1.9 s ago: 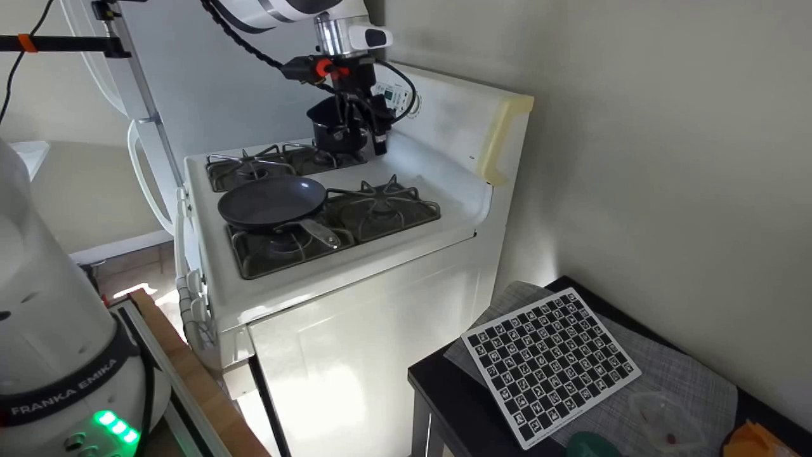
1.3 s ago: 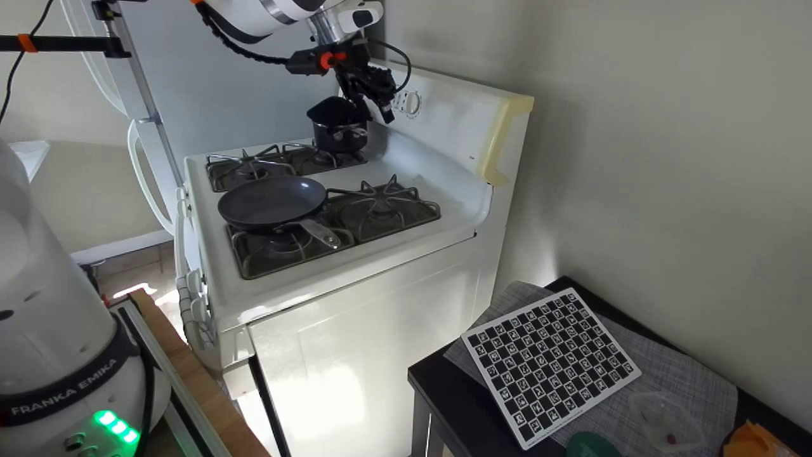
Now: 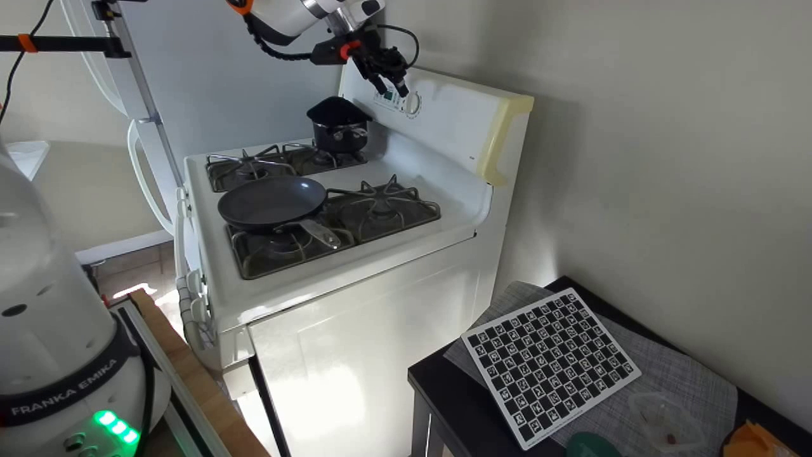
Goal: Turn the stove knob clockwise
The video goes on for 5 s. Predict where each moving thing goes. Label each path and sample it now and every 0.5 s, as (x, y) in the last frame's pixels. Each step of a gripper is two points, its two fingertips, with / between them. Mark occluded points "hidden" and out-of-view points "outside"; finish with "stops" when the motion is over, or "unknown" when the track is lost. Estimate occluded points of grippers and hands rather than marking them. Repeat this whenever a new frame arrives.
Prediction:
gripper: (405, 94)/(385, 93) (404, 96)/(383, 92) (408, 102)/(387, 98) (409, 102)/(388, 99) (412, 99)/(391, 97) (412, 103)/(397, 101) (414, 103)/(401, 101) (415, 104)/(404, 103) stops

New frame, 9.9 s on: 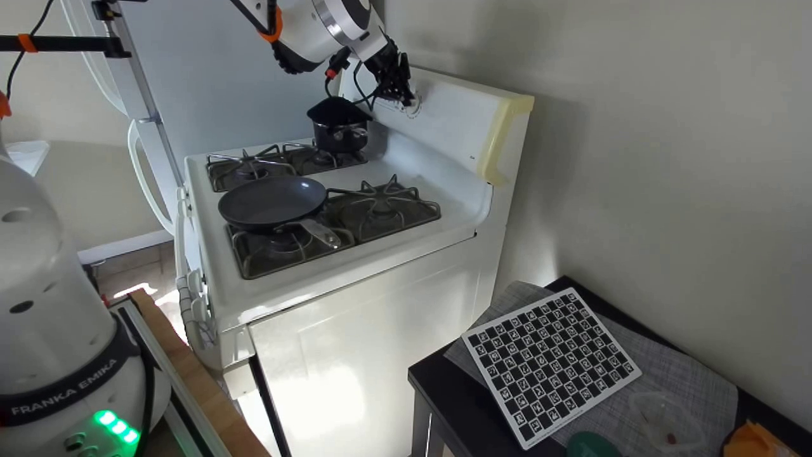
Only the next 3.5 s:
gripper: (409, 104)/(410, 101) (409, 104)/(410, 101) (409, 104)/(410, 102) (410, 109)/(420, 92) (405, 108)/(418, 81) (400, 97)/(407, 74) (405, 82)/(399, 66) (404, 70)/(388, 63)

